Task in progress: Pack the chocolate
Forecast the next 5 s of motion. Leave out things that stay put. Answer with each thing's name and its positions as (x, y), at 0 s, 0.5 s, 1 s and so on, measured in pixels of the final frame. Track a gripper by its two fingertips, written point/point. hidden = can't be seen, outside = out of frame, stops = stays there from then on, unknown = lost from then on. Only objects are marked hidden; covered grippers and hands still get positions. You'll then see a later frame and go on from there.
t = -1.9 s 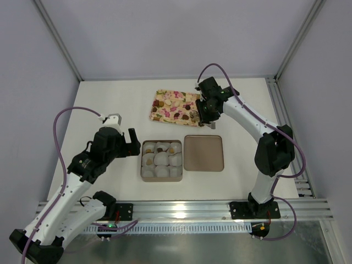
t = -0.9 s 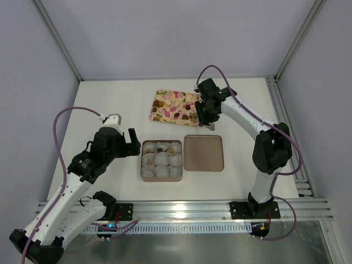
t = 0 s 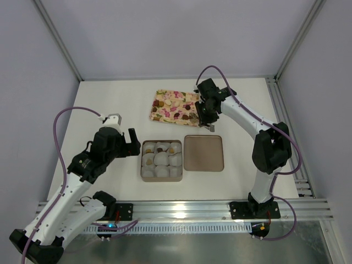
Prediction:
metal tongs: (201, 122) (202, 121) (202, 118) (201, 117) (199, 117) (193, 129) (180, 153) (179, 158) (178, 160) (185, 148) (201, 120)
caramel-coloured chocolate: (193, 116) (193, 116) (192, 114) (190, 112) (188, 112) (178, 122) (162, 147) (161, 153) (162, 159) (164, 162) (164, 162)
robot's right gripper: (201, 126)/(205, 125) (202, 125)/(206, 124) (202, 123)/(206, 122) (201, 121)/(205, 120) (200, 120)/(204, 119) (194, 131)/(198, 130) (182, 157)/(186, 155) (181, 162)/(185, 159) (179, 164)/(184, 161) (181, 149)/(187, 146) (203, 120)/(210, 119)

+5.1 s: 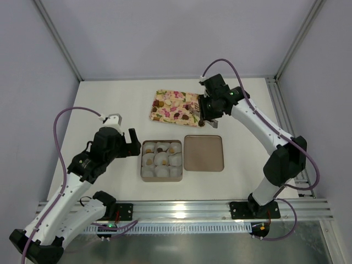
metal tongs: (202, 117) (196, 119) (196, 120) (196, 121) (196, 122) (196, 121) (197, 118) (196, 119) (193, 131) (189, 154) (190, 160)
brown oval chocolate: (185, 117) (185, 117) (185, 117) (185, 117) (185, 117) (186, 117) (187, 115) (184, 115) (178, 125) (172, 149) (173, 157)
robot's right gripper: (201, 120)/(208, 118) (195, 122)/(202, 121) (195, 124)/(201, 122) (195, 125)/(201, 123) (195, 125)/(201, 123) (196, 125)/(200, 124) (196, 120)/(201, 119) (196, 118)/(200, 117) (191, 138)/(196, 136) (191, 159)/(195, 157) (191, 165)/(196, 161)

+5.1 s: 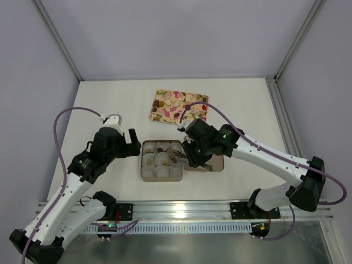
metal tongs: (190, 161) (191, 155) (203, 121) (209, 118) (207, 115) (205, 112) (200, 109) (195, 107) (192, 107) (191, 110) (191, 112)
robot's right gripper: (191, 165)/(196, 161) (192, 159)/(198, 156) (203, 123)/(210, 122) (207, 123)/(213, 122) (207, 117)/(213, 116) (206, 116)/(212, 115) (199, 111)/(205, 110) (194, 111)/(200, 110) (189, 109)/(195, 108) (189, 114)/(195, 113) (189, 114)/(194, 113)

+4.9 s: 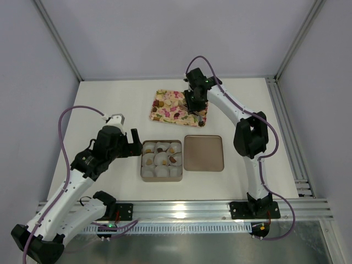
metal tongs: (191, 112) (191, 111) (192, 111) (187, 120) (177, 145) (170, 163) (167, 169) (165, 172) (164, 172) (166, 165) (177, 139)
dark round chocolate: (183, 107) (182, 106) (182, 106) (174, 115) (161, 140) (152, 159) (149, 166) (148, 171) (148, 172) stops
robot's right gripper: (189, 114)/(194, 113) (190, 111)/(195, 110) (192, 111)/(196, 110) (188, 118)/(193, 116) (178, 155)/(182, 153) (169, 167)/(173, 164) (166, 174)/(170, 170) (165, 176)/(169, 172) (164, 176)/(170, 171) (165, 172)/(171, 167) (173, 147)/(180, 144)

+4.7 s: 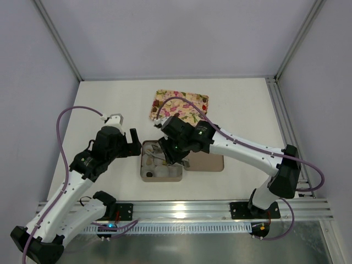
metal tongs: (167, 157) (187, 122) (193, 109) (195, 102) (195, 103) (195, 106) (198, 107) (192, 122) (183, 154) (182, 169) (182, 171)
pale cream chocolate: (189, 98) hidden hidden (189, 98) (189, 98) (189, 98) (191, 100) (179, 114) (163, 150) (162, 167) (162, 171)
robot's right gripper: (168, 161)/(174, 157) (185, 126)/(191, 123) (195, 109)/(201, 108) (193, 104)/(200, 103) (192, 106)/(199, 106) (193, 108)/(198, 107) (198, 110)/(202, 110) (195, 121)/(200, 120) (184, 158)/(187, 155) (183, 172)/(187, 169) (183, 175)/(187, 171)

